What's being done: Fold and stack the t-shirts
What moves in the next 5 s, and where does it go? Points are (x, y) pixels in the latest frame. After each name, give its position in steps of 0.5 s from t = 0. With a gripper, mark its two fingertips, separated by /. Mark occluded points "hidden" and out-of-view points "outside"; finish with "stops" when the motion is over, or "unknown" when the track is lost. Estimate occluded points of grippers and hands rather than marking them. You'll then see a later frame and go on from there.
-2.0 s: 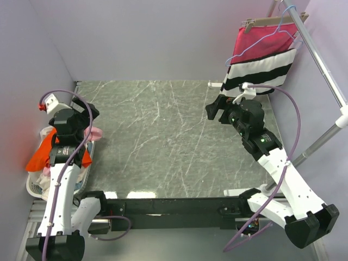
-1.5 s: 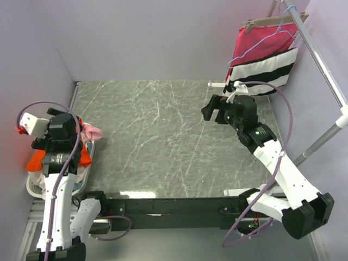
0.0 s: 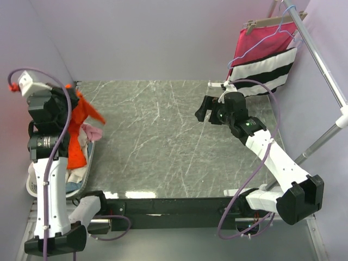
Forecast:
orange t-shirt: (77, 125) (120, 128) (162, 145) (172, 151) (171, 152) (174, 150) (180, 143) (185, 144) (185, 144) (184, 143) (181, 134)
robot's left gripper: (74, 88)/(74, 88) (159, 98)/(159, 98) (183, 130)/(183, 130) (149, 127)/(167, 126) (135, 144)/(152, 139) (146, 151)/(146, 151) (121, 124)/(121, 124) (122, 136)/(122, 136) (124, 144)/(124, 144) (124, 145)/(124, 145) (116, 115)/(116, 115)
robot's right gripper: (196, 113)/(212, 115) (210, 110)/(227, 115) (217, 118)/(234, 124) (191, 129)/(208, 129) (172, 143)/(188, 137) (184, 139)/(184, 139) (231, 121)/(231, 121) (225, 136)/(239, 138) (208, 135)/(222, 135) (209, 132)/(209, 132) (220, 92)/(220, 92)

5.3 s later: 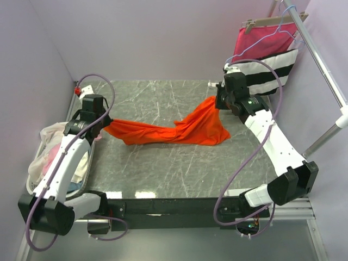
orange t-shirt: (179, 128) (176, 143) (174, 149) (174, 150) (174, 150) (174, 150) (168, 128) (165, 117) (168, 117) (174, 140) (174, 150)
robot's left gripper: (106, 119)/(106, 119) (114, 146)/(119, 144) (112, 136)/(128, 128) (120, 132)/(134, 125) (125, 128)/(138, 121) (137, 127)/(137, 127) (127, 99)/(127, 99) (104, 95)/(104, 95) (83, 86)/(83, 86) (66, 97)/(66, 97) (107, 111)/(107, 111)
robot's right gripper: (217, 102)/(217, 102) (199, 180)/(209, 179) (207, 146)/(222, 151) (203, 127)/(218, 129) (207, 123)/(221, 125) (209, 125)/(210, 125) (218, 95)/(218, 95) (233, 88)/(233, 88) (253, 87)/(253, 87) (275, 87)/(275, 87) (214, 88)/(214, 88)

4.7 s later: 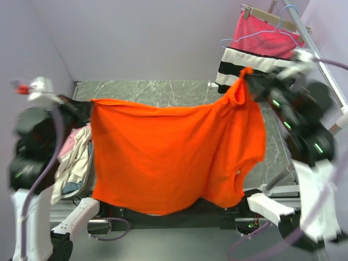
orange t-shirt: (177, 151) (172, 148) (167, 146) (165, 145) (164, 146) (164, 150) (164, 154) stops
robot's left gripper: (93, 101)/(93, 101) (114, 110)/(114, 110) (122, 102)/(122, 102) (112, 106)/(112, 106) (117, 102)/(117, 102) (114, 118)/(114, 118) (111, 128)/(111, 128) (104, 136)/(117, 127) (124, 122)/(136, 115) (130, 132)/(142, 126) (128, 128)/(141, 122)
robot's right gripper: (244, 73)/(244, 73) (207, 101)/(207, 101) (201, 87)/(201, 87) (206, 96)/(206, 96) (208, 101)/(208, 101) (210, 118)/(210, 118) (213, 142)/(213, 142) (211, 135)/(221, 136) (203, 137)/(210, 138) (204, 156)/(206, 156) (216, 138)/(221, 140)

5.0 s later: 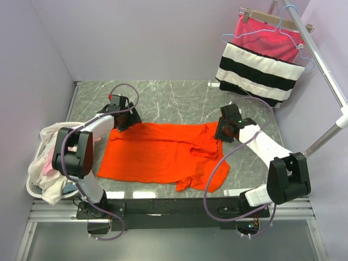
orange t-shirt: (165, 155) (165, 155) (165, 154) (167, 154) (171, 153) (170, 152) (169, 152) (168, 152) (168, 152) (168, 152) (168, 145)
robot's left gripper: (128, 128)/(141, 122) (125, 127)/(137, 121) (121, 128)/(134, 121) (118, 128)/(127, 123) (115, 132)/(123, 128) (115, 132)/(124, 127) (117, 130)/(117, 130) (109, 133)/(116, 129) (113, 122)/(125, 114) (124, 129)/(135, 121) (123, 123)/(134, 116)
robot's right gripper: (216, 138)/(221, 140) (218, 132)/(222, 133) (218, 129)/(220, 130) (223, 127)/(223, 127) (234, 127)/(234, 127) (233, 126)/(233, 126) (235, 127)/(235, 127) (231, 124)/(241, 128) (218, 115)/(229, 119) (209, 129)/(218, 132) (210, 121)/(219, 124)

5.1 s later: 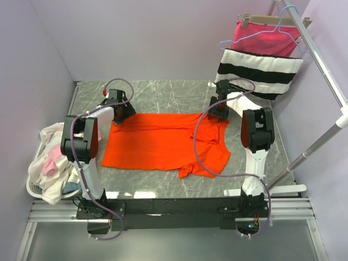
robot's left gripper: (123, 121)/(134, 114) (120, 122)/(132, 114) (116, 136)/(130, 127) (115, 156)/(129, 146) (115, 161)/(130, 151) (116, 161)/(131, 151) (116, 161)/(131, 152) (116, 161)/(132, 151) (117, 158)/(133, 149) stops
robot's right gripper: (209, 119)/(218, 121) (209, 119)/(220, 121) (206, 141)/(218, 144) (205, 169)/(216, 173) (202, 167)/(211, 171) (209, 165)/(209, 165) (211, 159)/(212, 159) (197, 147)/(205, 148) (207, 149)/(218, 151) (210, 167)/(215, 168) (204, 166)/(208, 167)

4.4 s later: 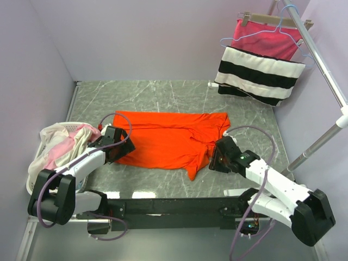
orange t-shirt: (167, 141) (166, 141) (166, 141) (166, 141) (169, 143) (171, 146) (172, 150) (172, 149) (171, 144) (174, 134) (176, 134)
robot's left gripper: (117, 158)/(133, 149) (117, 158)/(132, 149) (117, 158)/(132, 149) (117, 157)/(132, 148) (117, 156)/(133, 148) (116, 156)/(132, 147) (121, 129)/(136, 120) (125, 127)/(140, 119) (125, 120)/(139, 111) (124, 121)/(137, 111) (121, 120)/(134, 111)
robot's right gripper: (210, 167)/(215, 168) (204, 167)/(209, 168) (199, 162)/(203, 163) (199, 161)/(199, 161) (208, 174)/(208, 174) (205, 181)/(217, 184) (209, 141)/(220, 145) (199, 126)/(209, 128) (188, 116)/(198, 117) (194, 104)/(203, 106) (196, 105)/(207, 107)

